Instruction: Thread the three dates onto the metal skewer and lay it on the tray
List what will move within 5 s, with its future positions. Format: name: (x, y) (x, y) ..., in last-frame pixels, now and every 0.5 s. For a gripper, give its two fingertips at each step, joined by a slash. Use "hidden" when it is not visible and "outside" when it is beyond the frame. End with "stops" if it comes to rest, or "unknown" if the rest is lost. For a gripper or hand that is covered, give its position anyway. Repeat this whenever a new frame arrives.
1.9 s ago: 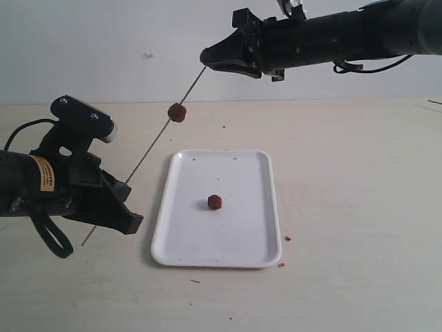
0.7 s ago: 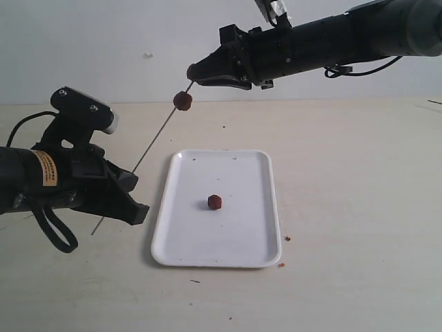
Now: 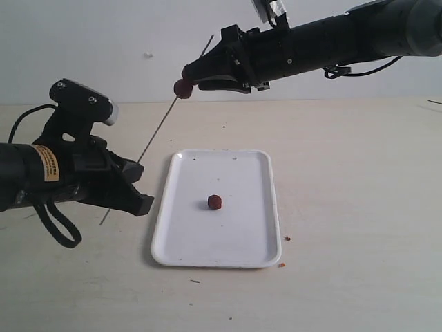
thin metal skewer: (157, 129) (158, 124) (131, 143) (104, 162) (98, 166) (99, 164) stops
dark red date: (183, 89) (180, 91) (153, 110) (126, 130) (120, 134) (121, 132) stops
dark red date: (191, 73) (186, 71) (161, 93) (135, 115) (129, 120) (130, 118) stops
robot's left gripper: (139, 172)/(140, 173) (140, 169)/(141, 170) (136, 172)/(138, 173) (87, 196)/(88, 196) (84, 200)/(86, 201) (87, 196)/(88, 197) stops
robot's right gripper: (185, 75)/(196, 84) (179, 70)/(198, 85) (182, 92)/(199, 103) (221, 194)/(225, 164) (220, 199)/(212, 165) (217, 210)/(211, 179) (215, 217)/(209, 190) (219, 215)/(214, 191) (218, 212)/(215, 194) (217, 211)/(215, 196) (218, 213)/(217, 199)

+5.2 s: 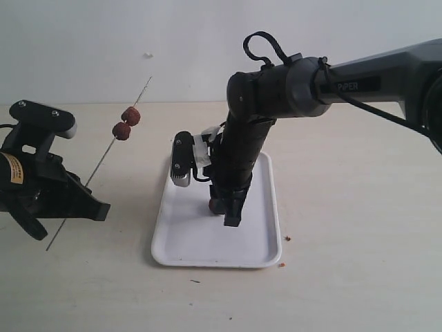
thin metal skewer: (100, 163) (99, 164) (106, 170) (121, 169) (125, 160) (126, 158) (126, 158) (127, 158) (127, 157) (125, 154) (125, 143)
dark red date: (122, 131) (121, 133) (129, 138) (144, 138) (147, 130) (148, 128) (148, 128) (148, 128) (147, 127) (144, 123) (145, 112)
dark red date: (131, 116) (130, 118) (139, 124) (154, 124) (157, 115) (157, 113) (157, 113) (158, 112) (157, 111) (153, 107) (154, 97)
robot's left gripper: (87, 196)/(88, 197) (85, 199)/(86, 200) (94, 204)/(96, 205) (103, 207)/(104, 207) (110, 196)/(111, 197) (111, 195)/(112, 196) (111, 195)/(112, 196) (111, 195)/(112, 196) (112, 193)/(113, 194) (113, 191)/(115, 192) (113, 184)/(115, 185)
robot's right gripper: (218, 212)/(217, 200) (216, 180)/(222, 169) (190, 93)/(201, 99) (176, 62)/(184, 72) (183, 62)/(191, 72) (184, 62)/(192, 72) (182, 58)/(190, 68) (177, 52)/(185, 62) (176, 61)/(184, 70) (161, 65)/(170, 74) (159, 61)/(168, 71)

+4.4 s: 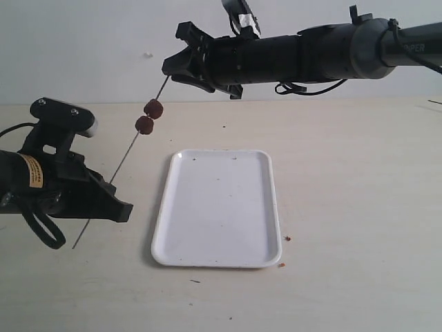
thin metal skewer: (125, 156) (125, 145) (125, 135) (125, 124) (123, 115) (120, 107) (117, 115) (143, 145) (167, 168) (193, 175) (201, 180)
dark red date: (144, 125) (145, 114) (145, 103) (145, 92) (137, 90) (128, 88) (125, 100) (154, 132) (176, 155) (199, 163) (207, 169)
dark red date: (153, 109) (154, 99) (154, 88) (155, 77) (144, 75) (133, 73) (131, 86) (162, 119) (181, 145) (204, 153) (211, 160)
dark red date: hidden hidden hidden hidden hidden (136, 54) (138, 66) (172, 98) (189, 126) (210, 137) (217, 144)
robot's left gripper: (112, 193)/(113, 194) (116, 186)/(118, 187) (106, 173)/(108, 174) (112, 156)/(113, 157) (115, 150)/(116, 150) (116, 146)/(118, 147) (113, 143)/(114, 144) (124, 178)/(126, 179) (156, 199)/(158, 200) (191, 205)/(192, 205) (196, 210)/(197, 210)
robot's right gripper: (162, 66)/(171, 75) (159, 61)/(169, 70) (155, 61)/(165, 70) (152, 62)/(161, 71) (148, 65)/(157, 73) (146, 64)/(158, 75) (140, 64)/(159, 80) (204, 95)/(208, 97) (244, 110)/(244, 110) (326, 85)/(326, 85) (356, 80)/(357, 80)

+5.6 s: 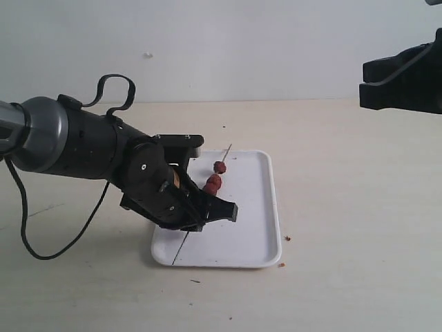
robot's left gripper: (197, 227)/(204, 227) (190, 227)/(212, 230) (188, 231)/(230, 238) (200, 235)/(244, 250) (193, 232)/(235, 252) (191, 228)/(225, 247) (204, 192)/(205, 192) (150, 161)/(151, 161) (22, 120)/(22, 121) outside outside
robot's right gripper: (365, 70)/(365, 70) (369, 65)/(369, 65) (368, 73)/(368, 72) (368, 73)/(368, 73) (366, 75)/(366, 74) (366, 76)/(366, 76) (431, 67)/(432, 67) outside outside stops

